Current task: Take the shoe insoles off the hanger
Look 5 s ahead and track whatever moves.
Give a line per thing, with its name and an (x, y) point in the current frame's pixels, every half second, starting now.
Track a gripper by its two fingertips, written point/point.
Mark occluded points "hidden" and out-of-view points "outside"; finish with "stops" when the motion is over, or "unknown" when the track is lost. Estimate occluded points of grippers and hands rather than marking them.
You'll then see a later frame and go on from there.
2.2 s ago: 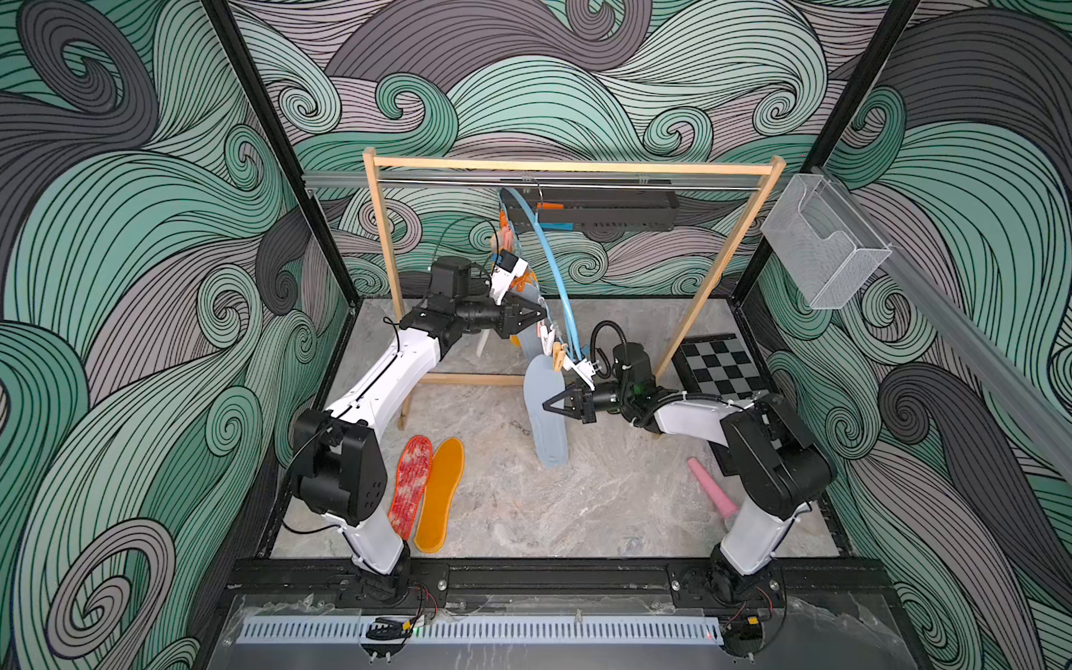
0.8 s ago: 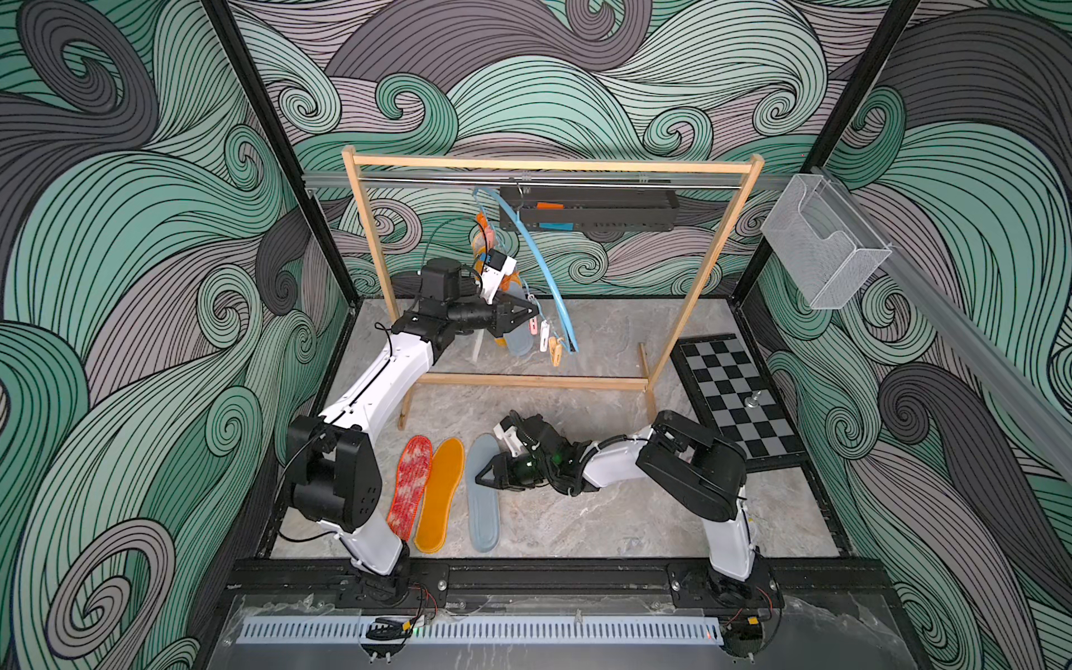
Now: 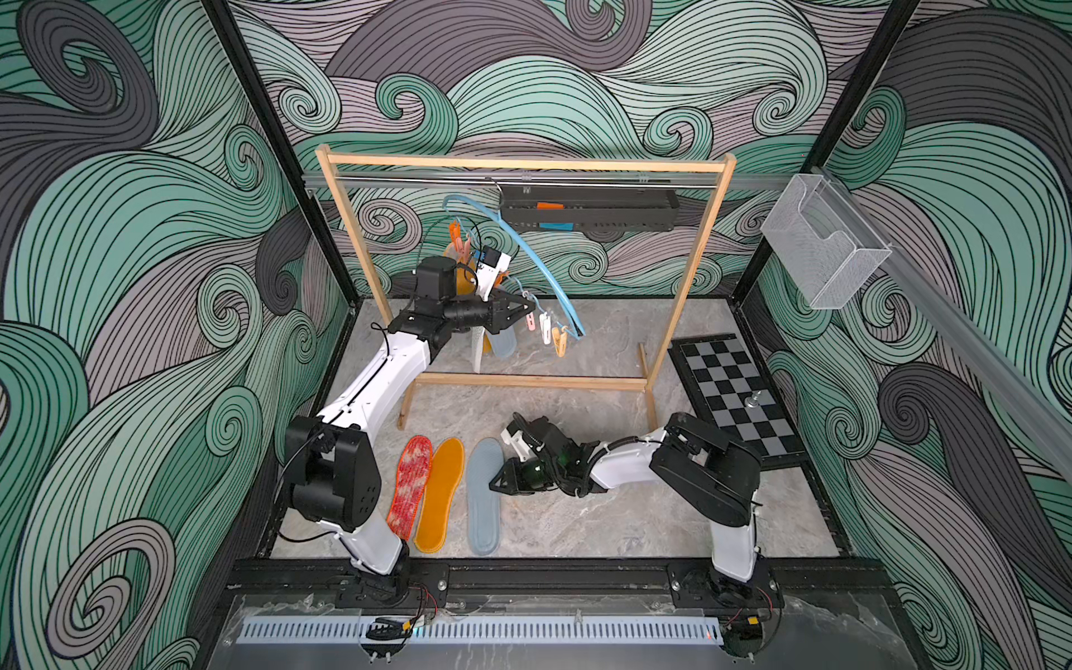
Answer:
robot's left gripper: (529, 304)/(532, 306) (528, 304)/(531, 305) (528, 304)/(531, 305) (528, 304)/(531, 305) (527, 303)/(530, 305) (526, 303)/(528, 304) (526, 303)/(529, 304) (529, 312)/(538, 318) (503, 350)/(517, 361) (449, 416)/(471, 432) (431, 428)/(455, 439)
robot's right gripper: (491, 486)/(497, 486) (488, 487)/(500, 487) (490, 503)/(496, 502) (488, 506)/(497, 505) (555, 482)/(562, 474) (606, 503)/(612, 486) (598, 510)/(605, 496) (600, 503)/(607, 488) stops

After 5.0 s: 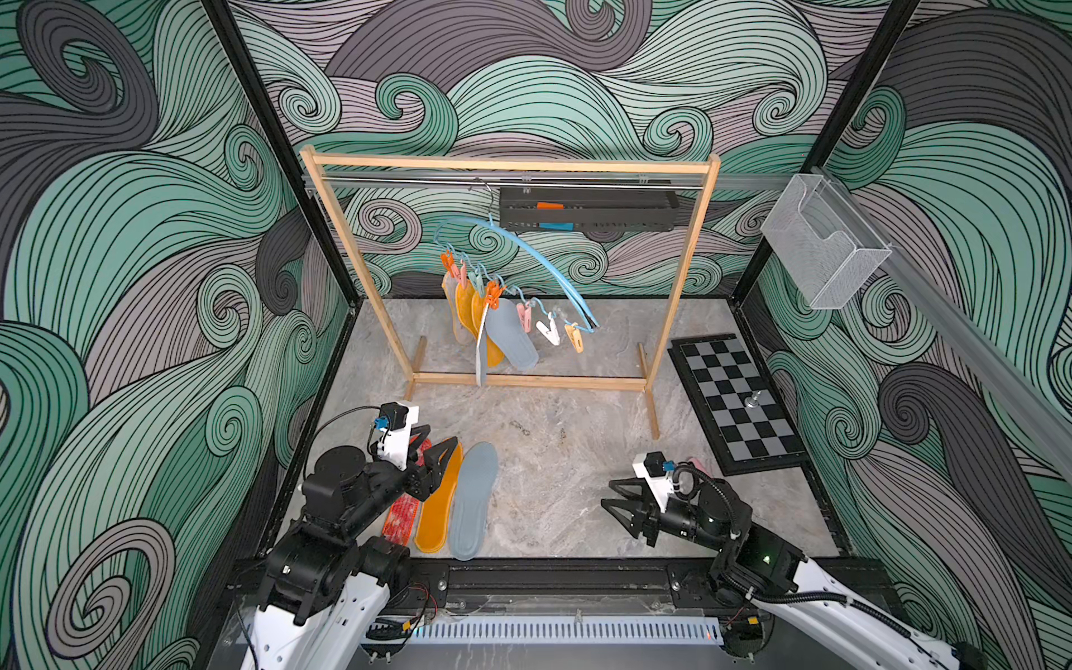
white insole: (511, 337) (509, 338) (508, 339) (504, 345) (502, 340) (499, 335) (501, 328) (482, 343) (485, 352) (493, 355) (506, 355)
robot's right gripper: (601, 503)/(609, 486) (600, 504)/(609, 485) (600, 498)/(612, 479) (542, 454)/(558, 439) (477, 403)/(495, 386) (458, 366)/(482, 349) (467, 352)/(475, 347) (481, 365)/(483, 364) (488, 374)/(488, 374) (500, 377)/(500, 376) (512, 377)/(512, 376)

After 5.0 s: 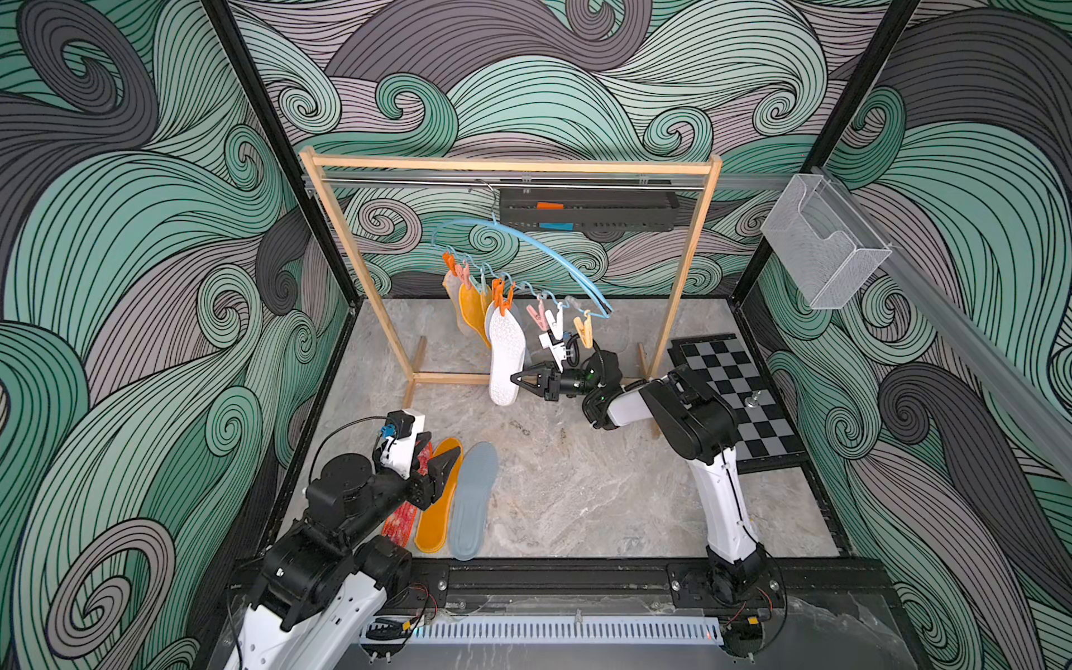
white insole: (506, 355) (514, 355) (519, 352) (523, 350) (528, 350) (529, 350) (529, 350) (534, 360) (541, 377) (541, 452) (519, 489)
gray-blue insole: (499, 340) (507, 340) (514, 340) (521, 338) hidden hidden hidden hidden hidden hidden hidden
blue clip hanger: (523, 273) (528, 275) (551, 273) (551, 273) (554, 271) (553, 271) stops
robot's left gripper: (433, 435)/(459, 449) (448, 419)/(474, 430) (482, 344)/(507, 348) (508, 327)/(533, 332) (525, 307)/(550, 313) (524, 292)/(546, 297) (537, 289)/(542, 291) (538, 289)/(544, 291) (540, 291)/(546, 293) (534, 291)/(540, 293) (531, 291)/(537, 293)
robot's right gripper: (512, 377)/(512, 376) (519, 376)/(519, 376) (522, 373)/(522, 373) (526, 372)/(526, 371) (529, 370)/(529, 369) (529, 370)/(529, 369) (529, 370)/(529, 369) (532, 378)/(532, 378) (541, 397)/(542, 397) (546, 474)/(547, 474) (525, 511)/(525, 511)

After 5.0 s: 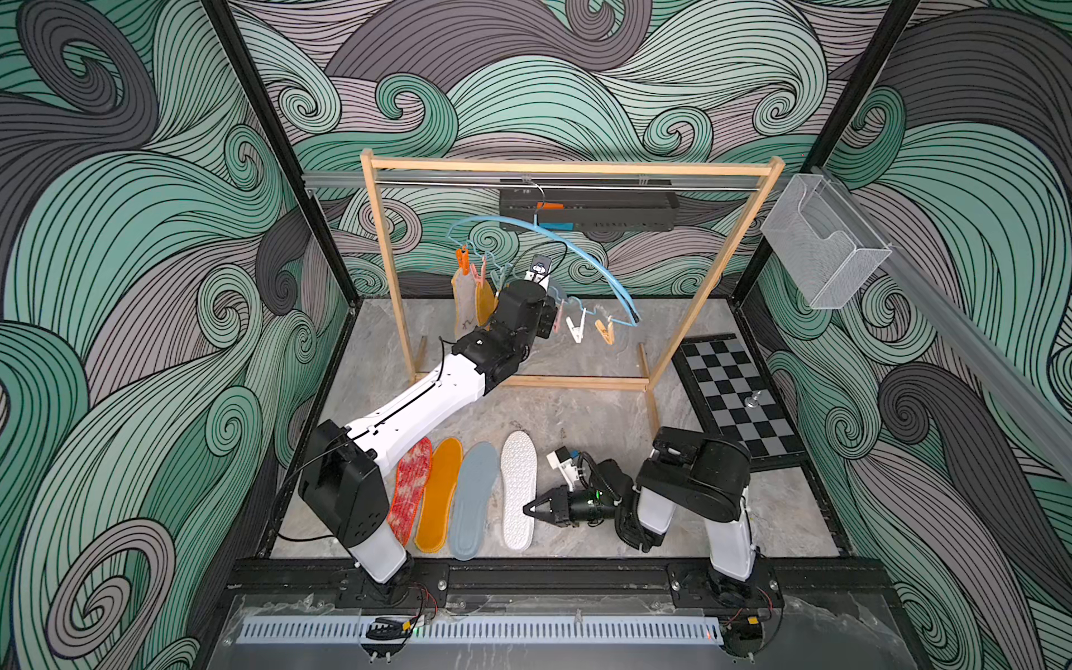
blue clip hanger: (544, 271) (543, 271) (542, 271) (540, 271) (537, 271) (536, 270) (540, 272) (553, 282) (528, 285) (513, 281) (508, 276)
robot's left gripper: (531, 291)/(537, 293) (529, 291)/(534, 293) (528, 291)/(534, 293) (527, 291)/(533, 292) (526, 290)/(532, 292) (525, 290)/(531, 291) (524, 290)/(531, 291) (500, 308)/(530, 316) (473, 362)/(504, 372) (421, 430)/(452, 442) (424, 434)/(454, 446)
robot's right gripper: (525, 511)/(525, 511) (518, 506)/(524, 510) (530, 505)/(540, 507) (518, 517)/(533, 513) (547, 517)/(562, 506) (605, 524)/(612, 504) (603, 529)/(611, 509) (606, 525)/(614, 505) (606, 525)/(614, 505) (606, 526)/(615, 506) (596, 524)/(607, 504)

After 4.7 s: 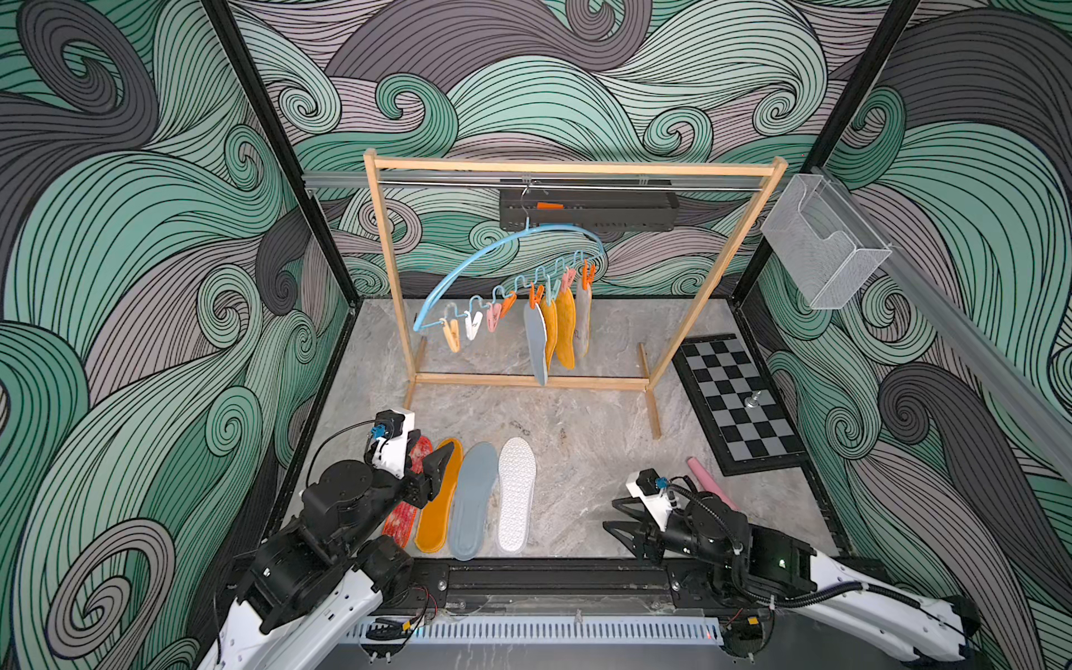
gray-blue insole: (536, 342) (526, 340) (529, 342) (533, 342) (519, 337) (528, 344) (512, 349) (506, 350) (511, 349) stops
blue clip hanger: (509, 278) (507, 275) (511, 281) (521, 288) (533, 291) (548, 288) (553, 283) (556, 280) (556, 280) (552, 284) (548, 288)
robot's right gripper: (604, 525)/(613, 505) (594, 522)/(606, 502) (588, 512)/(602, 493) (551, 426)/(566, 412) (537, 320)/(549, 306) (524, 328)/(530, 319) (514, 354)/(515, 352) (516, 359)/(518, 351) (513, 360)/(516, 349) (513, 353)/(513, 353) (523, 357)/(523, 356)

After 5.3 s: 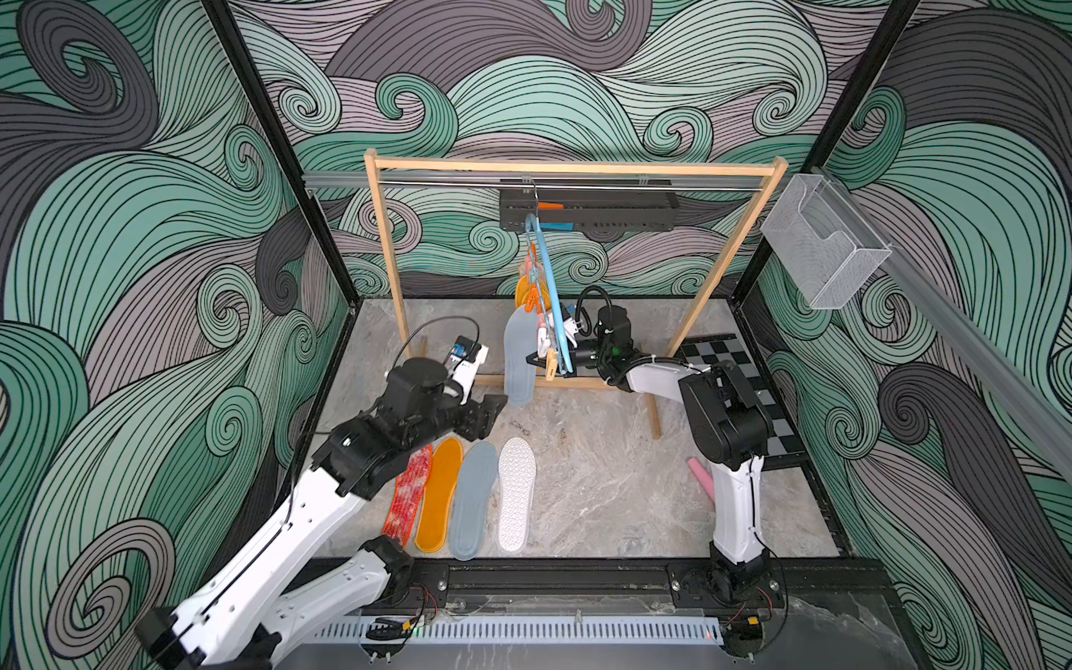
gray-blue insole: (521, 355) (533, 357) (533, 357) (535, 357) (536, 357) (538, 355) (536, 355) (536, 357) (536, 357) (536, 357) (539, 368)
blue clip hanger: (546, 290) (533, 291) (524, 289) (521, 286) (521, 286) (519, 286) (521, 286) (521, 286) (521, 286) (528, 290) (538, 291)
robot's left gripper: (475, 383)/(505, 399) (502, 331)/(526, 345) (519, 321)/(536, 337) (532, 307)/(543, 322) (532, 325)/(541, 342) (530, 321)/(537, 336) (540, 287)/(545, 303) (547, 285)/(551, 301) stops

